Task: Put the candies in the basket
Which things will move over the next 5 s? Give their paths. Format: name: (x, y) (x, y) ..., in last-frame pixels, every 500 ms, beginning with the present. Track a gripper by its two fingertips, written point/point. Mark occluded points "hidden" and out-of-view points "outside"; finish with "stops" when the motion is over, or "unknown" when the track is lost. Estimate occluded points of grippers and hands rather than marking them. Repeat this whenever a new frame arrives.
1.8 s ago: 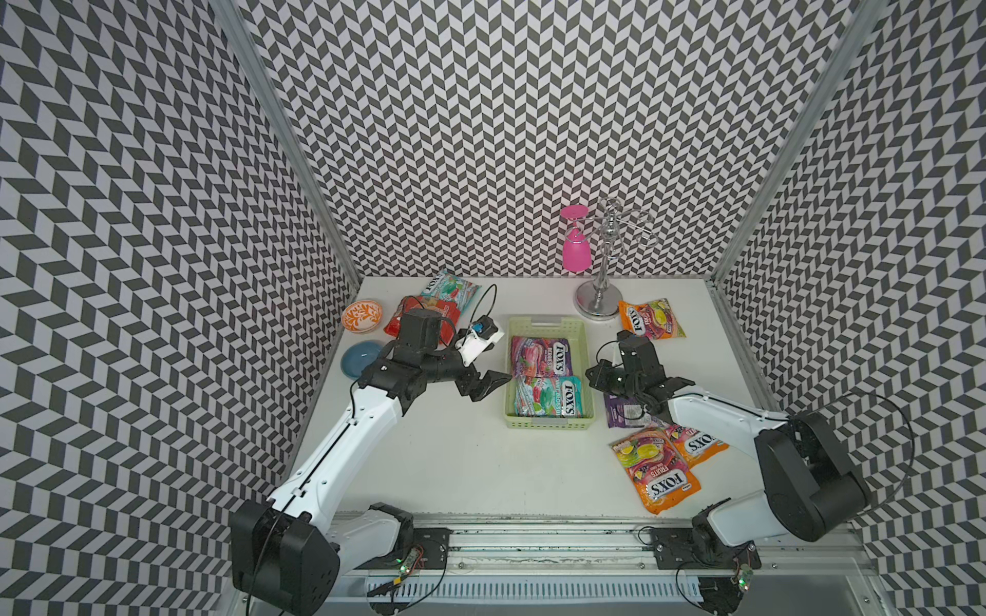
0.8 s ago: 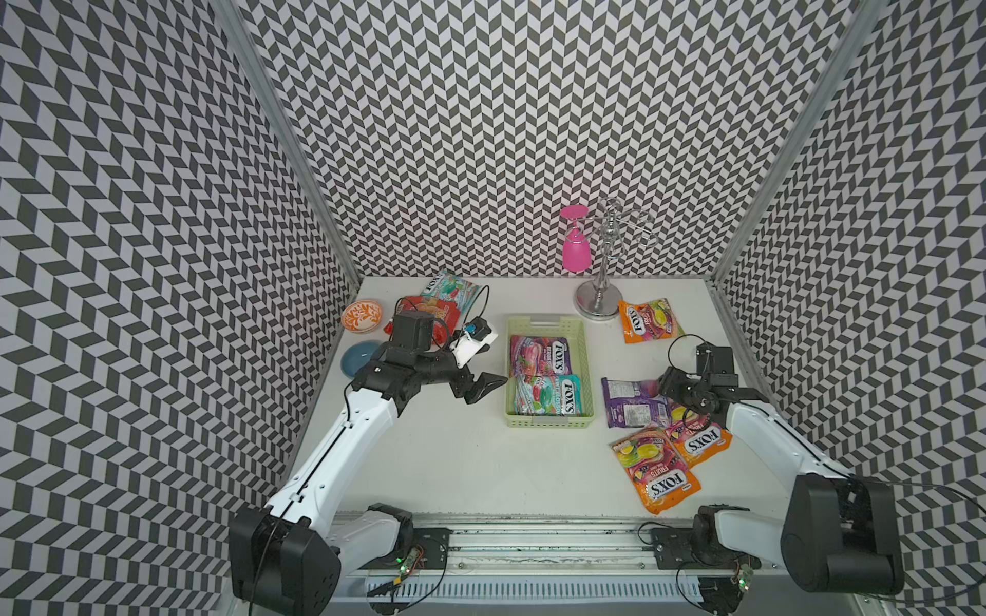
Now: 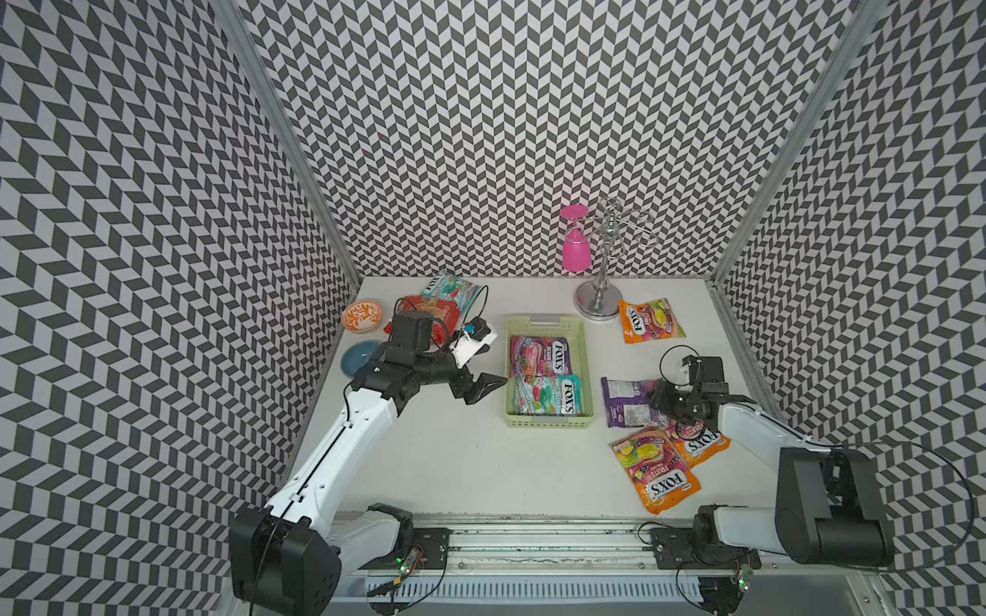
purple candy bag: (636, 403) (642, 391) (638, 363) (593, 343) (562, 340) (548, 349) (539, 352) stops
robot's right gripper: (646, 396)/(662, 405) (652, 388)/(654, 389) (651, 351)/(653, 352) (611, 325)/(612, 326) (577, 326)/(579, 327) (559, 337)/(560, 339) (547, 338)/(548, 339) (543, 338)/(550, 345) (549, 321)/(562, 328) (534, 339)/(545, 343) (537, 342)/(549, 346)

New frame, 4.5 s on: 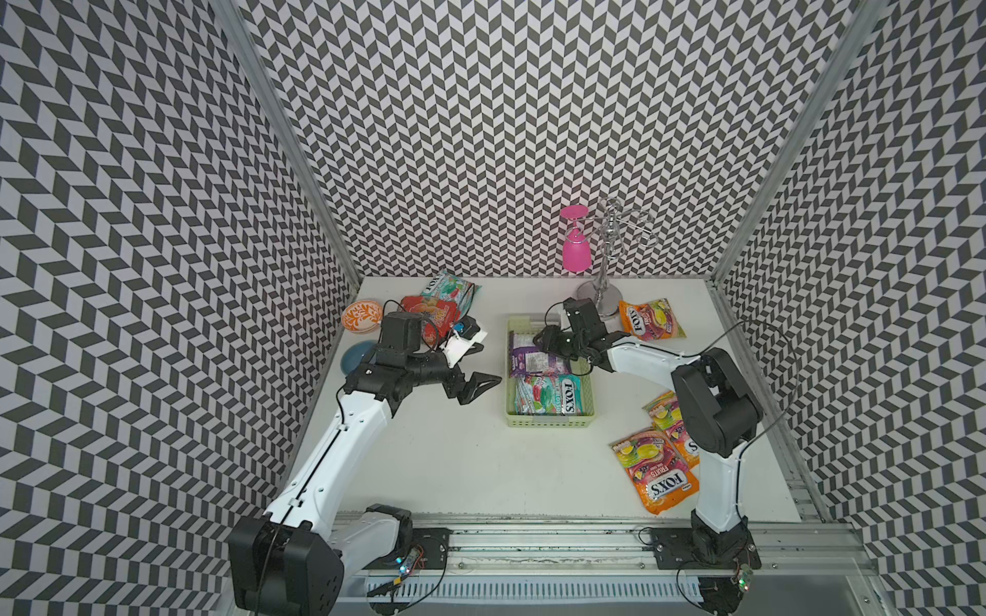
orange Fox's candy bag: (655, 470) (655, 470) (655, 470) (655, 470) (655, 470) (655, 470) (655, 470) (655, 470) (655, 469) (649, 464) (641, 413)
robot's right gripper: (534, 339)/(545, 343) (537, 342)/(549, 346) (569, 336)/(585, 338) (608, 387)/(633, 389) (620, 425)/(656, 435) (619, 461)/(653, 466) (617, 476)/(653, 473) (625, 472)/(650, 468) (634, 470)/(642, 469) (628, 460)/(636, 460) (632, 421)/(640, 421)

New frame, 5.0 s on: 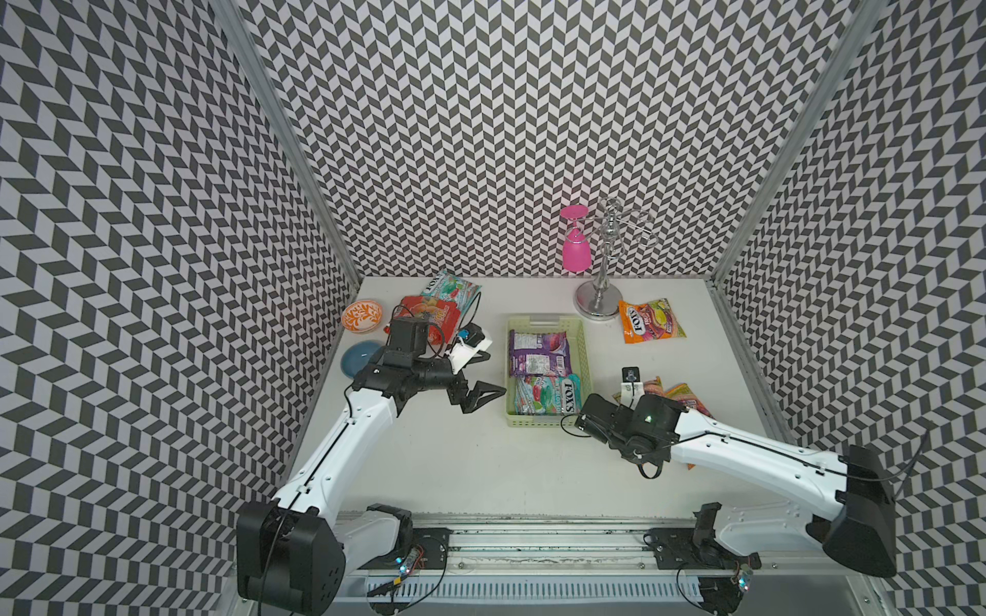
orange Fox's candy bag: (641, 413) (621, 362) (569, 361) (550, 378) (544, 390) stops
robot's left gripper: (490, 357)/(505, 391) (486, 355)/(502, 389) (473, 349)/(492, 382) (471, 348)/(491, 380) stops
robot's right gripper: (632, 421)/(640, 421) (603, 379)/(610, 375) (561, 381)/(565, 374) (543, 396)/(545, 389) (538, 405)/(540, 398) (534, 401)/(540, 385) (532, 370)/(548, 356) (535, 395)/(557, 385) (533, 408)/(557, 397) (534, 400)/(557, 389) (527, 392)/(550, 383)

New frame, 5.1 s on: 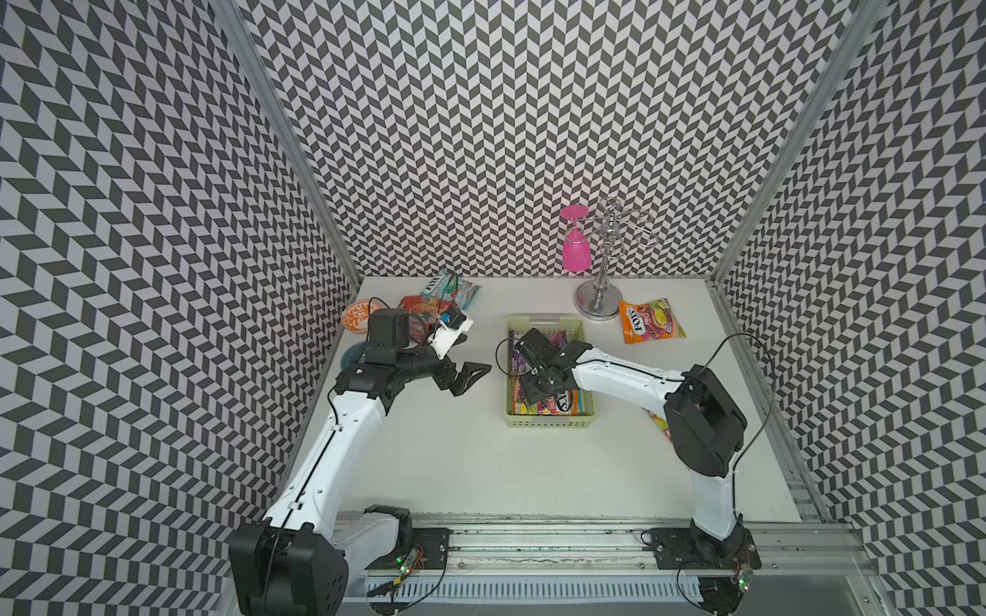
teal candy bag: (450, 296) hidden hidden hidden (450, 296) (450, 296) (447, 294) (445, 294) hidden (493, 275) (523, 271)
robot's left gripper: (466, 338)/(489, 367) (455, 302)/(485, 323) (463, 290)/(490, 309) (466, 285)/(487, 301) (462, 297)/(481, 312) (459, 295)/(473, 307) (458, 299)/(462, 302) (464, 301)/(464, 301) (473, 280)/(473, 280) (485, 264)/(485, 265) (511, 264)/(512, 264)
robot's right gripper: (527, 392)/(549, 383) (549, 372)/(574, 365) (588, 377)/(624, 369) (613, 379)/(653, 372) (616, 372)/(657, 364) (616, 372)/(658, 365) (616, 372)/(658, 365) (616, 372)/(658, 365) (617, 370)/(658, 363) (615, 371)/(656, 363) (603, 375)/(639, 363)

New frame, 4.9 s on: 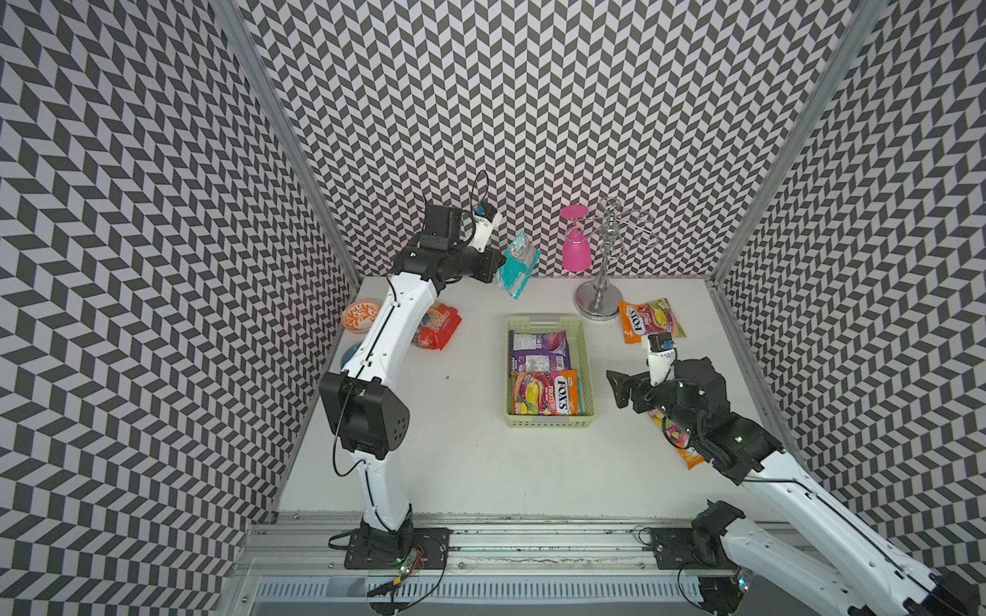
teal candy bag: (518, 265) (542, 295) (550, 323) (566, 337) (562, 338) (549, 340) stops
robot's left gripper: (505, 260)/(505, 260) (534, 284)/(534, 284) (557, 312)/(557, 312) (573, 323)/(573, 323) (559, 322)/(559, 322) (529, 333)/(538, 333) (500, 322)/(519, 325) (463, 327)/(489, 337) (436, 320)/(464, 328) stops
robot's right gripper: (608, 373)/(647, 362) (587, 369)/(614, 363) (606, 364)/(630, 365) (614, 370)/(638, 372) (613, 375)/(636, 378) (604, 380)/(623, 383) (574, 358)/(593, 359) (545, 346)/(569, 349) (521, 365)/(549, 348) (533, 374)/(552, 350) (543, 363)/(547, 357)

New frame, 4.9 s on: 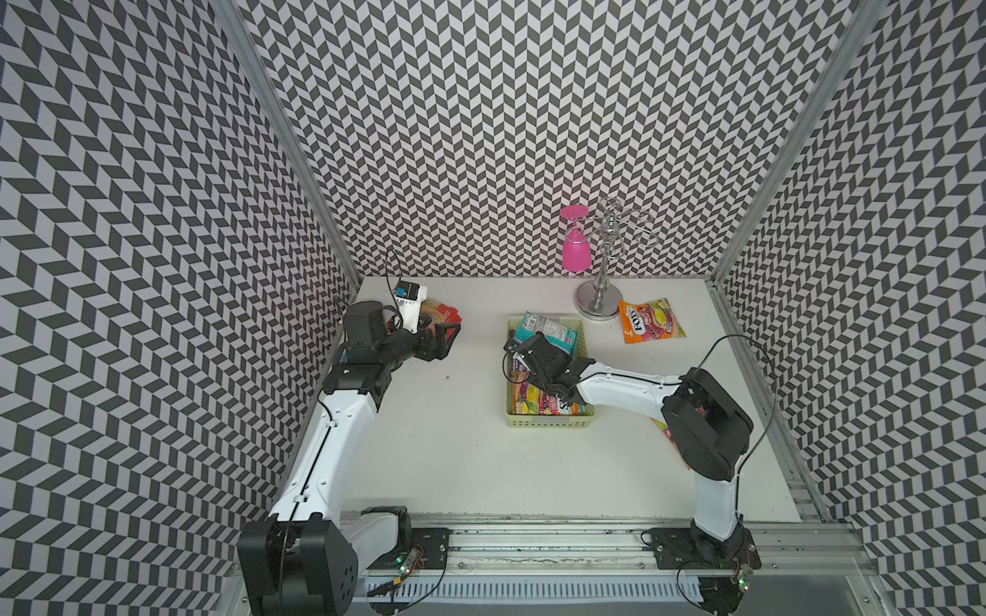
teal candy bag: (545, 339) (547, 346) (542, 351) (542, 352) (544, 363) (539, 354) (539, 351) (535, 373) (539, 370) stops
robot's right gripper: (542, 363)/(547, 354) (555, 364)/(556, 363) (542, 372)/(542, 371) (543, 370)/(543, 369) (550, 371)/(550, 370) (543, 362)/(543, 361) (539, 362)/(539, 362) (538, 334)/(538, 334) (519, 366)/(530, 334) (516, 386)/(531, 361) (532, 372)/(535, 367)

